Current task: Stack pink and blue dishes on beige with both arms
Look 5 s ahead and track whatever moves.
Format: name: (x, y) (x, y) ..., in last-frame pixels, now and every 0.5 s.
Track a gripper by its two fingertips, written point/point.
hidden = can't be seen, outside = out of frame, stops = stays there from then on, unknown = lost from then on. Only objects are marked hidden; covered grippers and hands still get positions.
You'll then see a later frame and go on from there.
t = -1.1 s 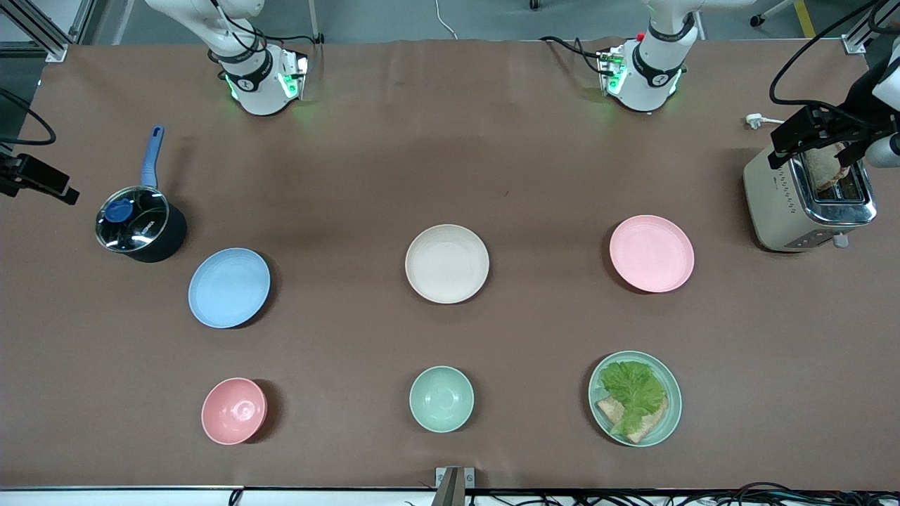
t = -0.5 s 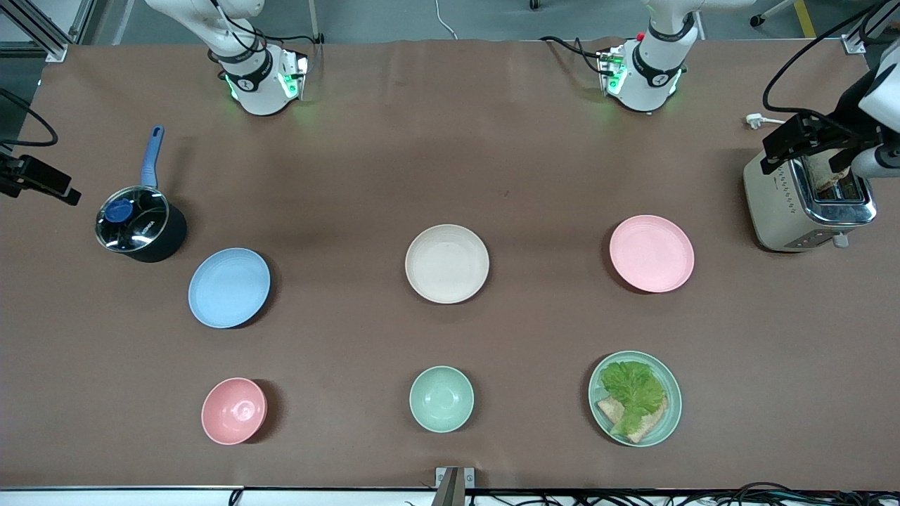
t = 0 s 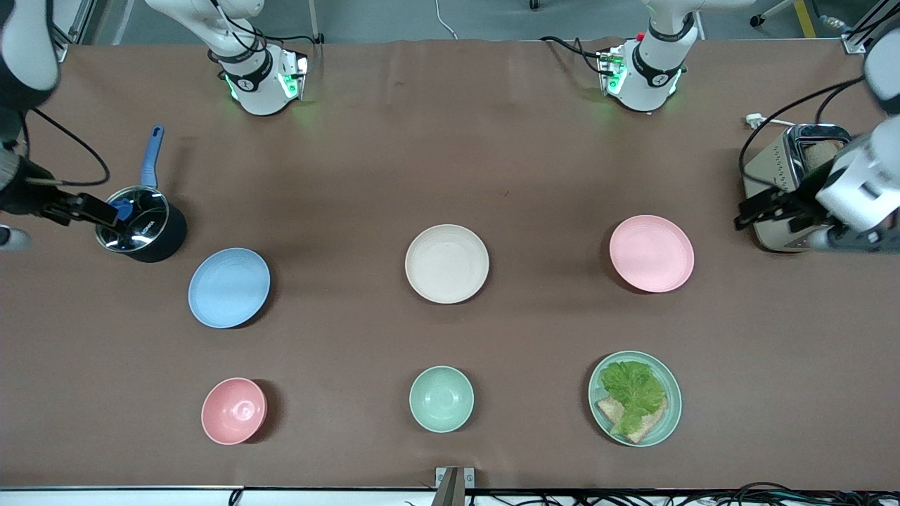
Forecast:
blue plate: (229, 288) (229, 288) (229, 288) (229, 288) (230, 288) (227, 285) (213, 276) (221, 268) (304, 265) (368, 263) (421, 260)
pink plate: (651, 253) (651, 253) (651, 253) (652, 253) (650, 258) (625, 264) (551, 260) (487, 257) (459, 260) (447, 261) (447, 261)
robot's left gripper: (740, 225)/(790, 227) (703, 245)/(742, 248) (686, 249)/(715, 250) (676, 251)/(694, 252) (689, 260)/(691, 260) (676, 265)/(678, 265) (601, 255)/(603, 255) (519, 251)/(521, 251) (487, 254)/(489, 253) (481, 254)/(502, 249) (551, 264)/(595, 259)
robot's right gripper: (69, 220)/(117, 226) (136, 257)/(176, 262) (181, 279)/(211, 278) (185, 280)/(209, 279) (196, 281)/(210, 281) (192, 281)/(194, 281) (173, 274)/(174, 275) (174, 257)/(175, 257) (268, 263)/(270, 263) (331, 243)/(333, 243) (380, 249)/(382, 250)

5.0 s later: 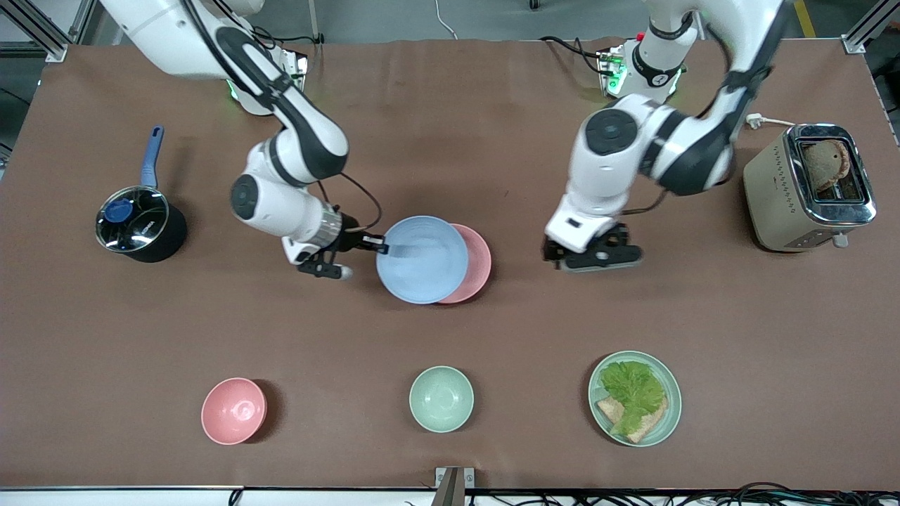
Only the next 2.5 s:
blue plate: (423, 260) (446, 257) stops
robot's left gripper: (557, 265)/(601, 260) (640, 250)/(692, 248) (734, 174)/(796, 170) (786, 148)/(850, 145) (786, 154)/(850, 152) (774, 155)/(839, 153)
robot's right gripper: (382, 249)/(384, 250) (411, 246)/(413, 246) (400, 253)/(412, 255) (325, 266)/(357, 270) (195, 253)/(239, 260) (49, 186)/(105, 194)

